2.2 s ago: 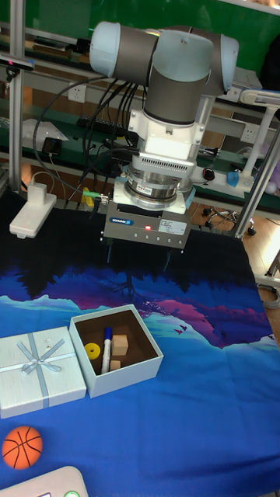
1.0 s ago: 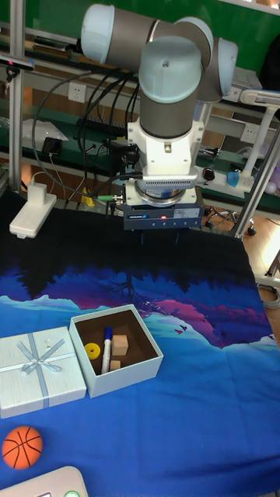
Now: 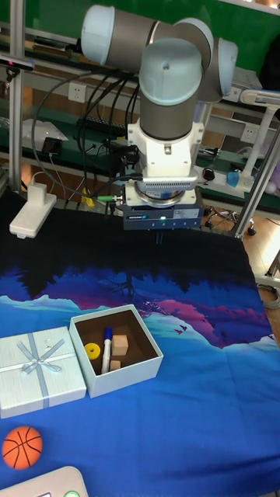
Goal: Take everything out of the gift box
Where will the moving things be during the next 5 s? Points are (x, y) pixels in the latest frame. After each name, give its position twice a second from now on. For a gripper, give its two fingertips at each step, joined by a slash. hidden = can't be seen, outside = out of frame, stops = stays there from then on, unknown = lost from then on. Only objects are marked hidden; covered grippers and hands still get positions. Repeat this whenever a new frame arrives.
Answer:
robot gripper: (157, 243)/(161, 243) (154, 251)/(158, 251) (149, 262)/(154, 262) (146, 264)/(150, 264) (143, 262)/(147, 262) (137, 264)/(141, 264) (120, 315)/(130, 315) (110, 343)/(135, 343) (106, 342)/(136, 341) (106, 342)/(135, 341) (109, 343)/(132, 343)

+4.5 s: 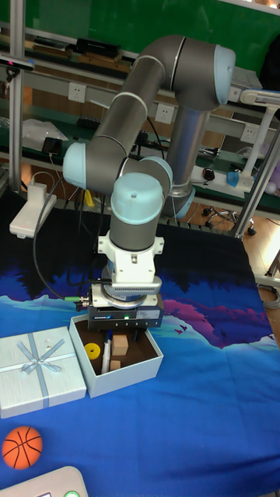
large wooden block: (120, 345) (120, 344) (120, 344) (126, 332) (122, 325) (64, 342) (52, 349) (47, 362) (46, 365) stops
robot gripper: (106, 342)/(135, 341) (109, 343)/(132, 343) (112, 344)/(129, 345) (117, 332)/(135, 333) (111, 325)/(132, 326) (53, 342)/(76, 342) (41, 350)/(64, 348) (35, 354)/(61, 350) (51, 336)/(78, 332) (71, 325)/(98, 324) (91, 336)/(116, 337)

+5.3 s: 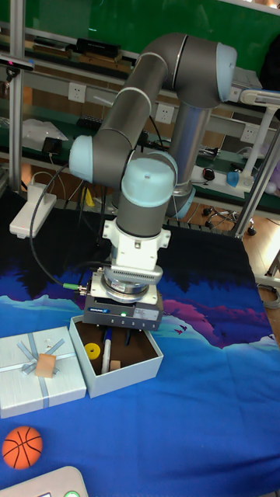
white marker with blue cap: (106, 352) (106, 352) (106, 352) (106, 351) (107, 351) (105, 349) (86, 338) (66, 328) (58, 326) (57, 330) (55, 334)
yellow ring: (92, 351) (92, 351) (92, 350) (92, 350) (92, 350) (93, 351) (95, 354) (96, 357) stops
small wooden cube: (115, 367) (115, 367) (115, 366) (114, 365) (115, 366) (117, 367) (119, 369) (121, 372) stops
light blue gift box: (115, 350) (115, 350) (115, 350) (114, 349) (115, 349) (117, 350) (118, 352) (119, 355) stops
robot gripper: (103, 343)/(126, 345) (95, 341)/(118, 343) (99, 340)/(116, 342) (102, 340)/(114, 341) (105, 338)/(115, 339) (103, 333)/(112, 334) (81, 321)/(91, 321) (59, 309)/(70, 309) (49, 307)/(65, 304) (46, 313)/(71, 304) (43, 319)/(78, 304)

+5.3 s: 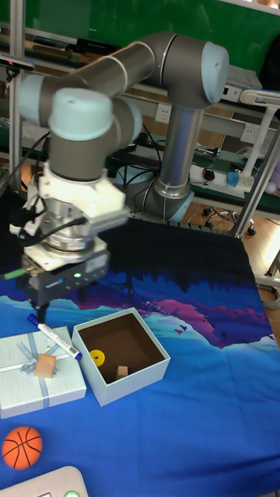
white marker with blue cap: (55, 337) (55, 337) (55, 337) (55, 337) (52, 338) (48, 340) (47, 340) stops
small wooden cube: (122, 373) (122, 373) (122, 373) (122, 373) (120, 374) (118, 375) (117, 376) (117, 375) stops
light blue gift box: (120, 356) (120, 356) (120, 356) (120, 356) (119, 357) (117, 358) (116, 359) (116, 358) (115, 358) stops
robot gripper: (41, 323)/(81, 304) (90, 349)/(122, 336) (99, 354)/(122, 347) (98, 354)/(112, 353) (94, 355)/(110, 356) (88, 357)/(108, 359) (85, 358)/(107, 361) (85, 358)/(107, 361) (84, 356)/(105, 359) stops

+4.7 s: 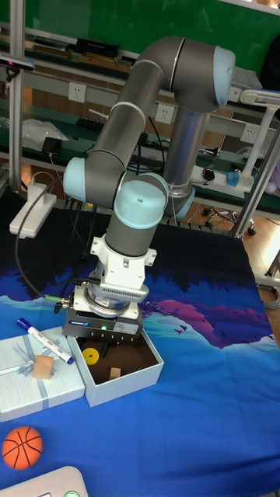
yellow ring: (91, 356) (94, 357) (98, 357) (101, 358) (103, 358) (104, 358) (105, 358) (106, 357) (106, 355) (97, 344) (86, 337)
robot gripper: (82, 353)/(103, 357) (86, 355)/(108, 358) (89, 356)/(112, 359) (92, 358)/(115, 360) (93, 359)/(116, 360) (94, 359)/(117, 360) (95, 361)/(117, 361) (96, 362)/(117, 361) (97, 358)/(117, 358) (86, 348)/(108, 347) (75, 341)/(99, 339)

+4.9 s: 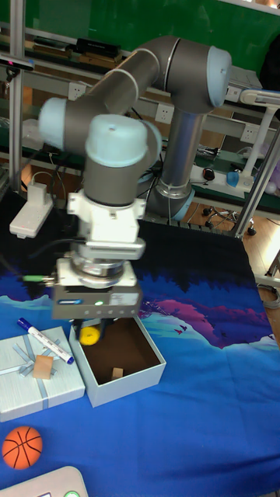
yellow ring: (89, 336) (73, 343) (56, 349) (40, 356) stops
robot gripper: (78, 339)/(101, 338) (60, 348)/(89, 342) (42, 356)/(78, 346) (24, 364)/(66, 350) (58, 359)/(107, 346) (78, 360)/(126, 351) (93, 363)/(139, 357) (97, 366)/(142, 362) (97, 369)/(142, 367) (97, 364)/(142, 363) (101, 357)/(147, 356)

